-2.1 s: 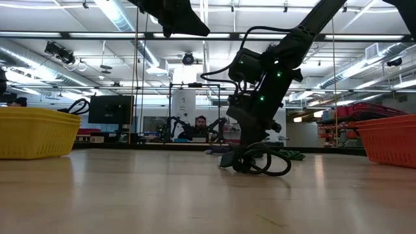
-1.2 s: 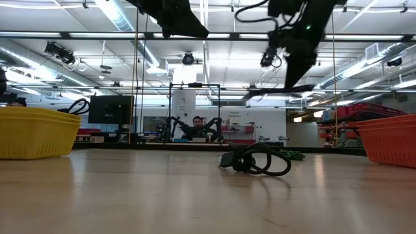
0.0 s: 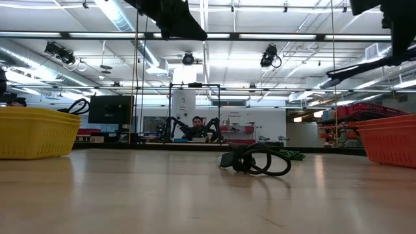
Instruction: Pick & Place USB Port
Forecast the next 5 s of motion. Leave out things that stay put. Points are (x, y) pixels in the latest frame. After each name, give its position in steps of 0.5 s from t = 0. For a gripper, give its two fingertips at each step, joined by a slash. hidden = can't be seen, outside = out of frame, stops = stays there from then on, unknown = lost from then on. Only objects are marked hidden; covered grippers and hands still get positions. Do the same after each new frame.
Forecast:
dark blue bundled cable: (380, 66) (396, 89) (401, 108) (398, 116) (398, 116) (396, 117) stops
robot's right gripper: (399, 57)/(399, 57) outside outside outside outside outside outside outside outside outside (355, 86)/(358, 86)

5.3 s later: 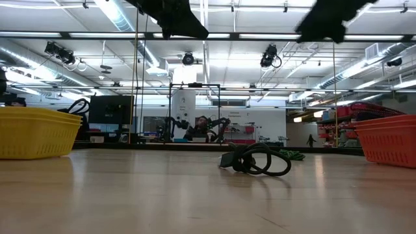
green braided cable: (287, 155) (287, 155) (287, 155) (287, 155) (287, 155) (287, 155) (288, 155) (292, 155) (297, 155) stops
robot's left gripper: (207, 36)/(208, 35) (207, 36)/(208, 35) (207, 36)/(208, 35) (207, 36)/(208, 35) (207, 36)/(208, 35) (207, 36)/(208, 35) (207, 36)/(208, 35) (207, 36)/(208, 35) (211, 45)/(211, 44) (211, 49)/(212, 48) (211, 49)/(212, 48)
robot's right gripper: (299, 35)/(300, 44) (270, 92)/(273, 97) (274, 120)/(277, 121) (289, 129)/(283, 125) (299, 129)/(288, 124) (311, 155)/(299, 150) (305, 157)/(293, 152) (299, 157)/(298, 156) (291, 140)/(291, 140) (304, 134)/(301, 133) (307, 149)/(294, 143)

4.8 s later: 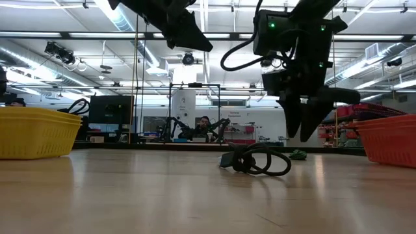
green braided cable: (297, 155) (298, 155) (306, 155) (302, 144) (283, 105) (298, 63) (333, 40) (351, 52) (370, 62) (388, 72) (401, 84)
robot's left gripper: (211, 49)/(212, 48) (211, 49)/(212, 48) (211, 49)/(212, 48) (211, 49)/(212, 48) (211, 49)/(212, 48) (209, 52)/(210, 52) (208, 55)/(208, 54) (207, 55)/(208, 54) stops
robot's right gripper: (304, 141)/(293, 137) (308, 156)/(296, 150) (308, 161)/(300, 157) (303, 153)/(303, 153) (262, 97)/(262, 97) (266, 38)/(266, 38) (304, 15)/(304, 15) (324, 26)/(324, 26) (351, 32)/(351, 32) (365, 49)/(365, 49) (374, 67)/(374, 67)

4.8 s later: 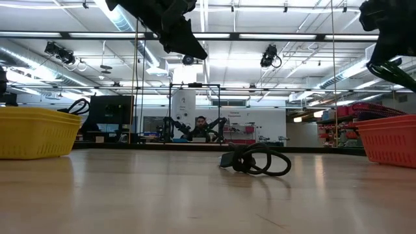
green braided cable: (400, 77) (402, 93) (405, 101) (387, 105) stops
robot's right gripper: (374, 64)/(374, 64) (377, 76)/(377, 76) (383, 83)/(384, 86) (378, 72)/(380, 81) (347, 26)/(345, 39) (335, 77)/(330, 92) (323, 114)/(317, 130) (302, 131)/(296, 145) (304, 139)/(294, 155) (291, 138)/(283, 152) (286, 137)/(279, 150)

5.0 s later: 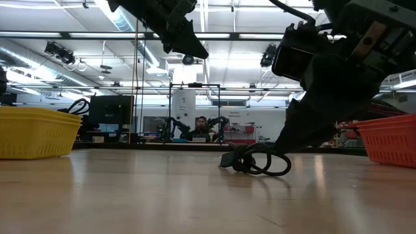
black coiled cable: (255, 159) (251, 147) (253, 159) (229, 92) (252, 39) (242, 25) (237, 25) (233, 27) (231, 27) (216, 33) (162, 47)
robot's left gripper: (207, 57)/(207, 56) (208, 55)/(209, 55) (208, 55)/(209, 55) (208, 54)/(209, 54) (221, 32)/(222, 30) (226, 19)/(227, 16) (231, 25)/(235, 10) (232, 28)/(237, 15) (233, 26)/(234, 25) (222, 24)/(223, 23) (166, 49)/(167, 49)
robot's right gripper: (286, 137)/(279, 150) (280, 166)/(271, 177) (267, 170)/(266, 170) (242, 95)/(242, 95) (253, 44)/(253, 44) (239, 29)/(239, 29) (235, 19)/(235, 19) (232, 23)/(232, 23) (228, 28)/(228, 28) (232, 32)/(233, 32) (264, 44)/(265, 45)

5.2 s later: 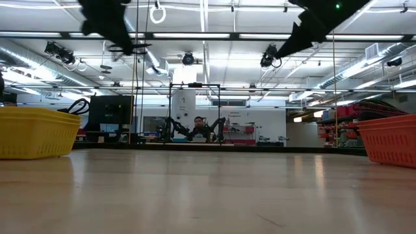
black coiled cable: (132, 53) (59, 62) (22, 68) (16, 82) (14, 92) (11, 101) (10, 105) stops
robot's left gripper: (136, 50)/(137, 50) (59, 60)/(60, 60) (22, 56)/(22, 56) (10, 76)/(10, 76) (17, 78)/(17, 78) (16, 77)/(16, 80) (99, 44)/(104, 44) (104, 26)/(112, 25) (99, 36)/(108, 35) (96, 52)/(103, 49) (92, 79)/(98, 74)
robot's right gripper: (274, 56)/(275, 56) (282, 63)/(284, 63) (283, 64)/(285, 64) (283, 64)/(284, 64) (283, 64)/(284, 64) (283, 64)/(284, 65) (275, 48)/(275, 50) (273, 65)/(271, 68) (294, 68)/(291, 72) (291, 83)/(290, 87) (292, 85)/(290, 89)

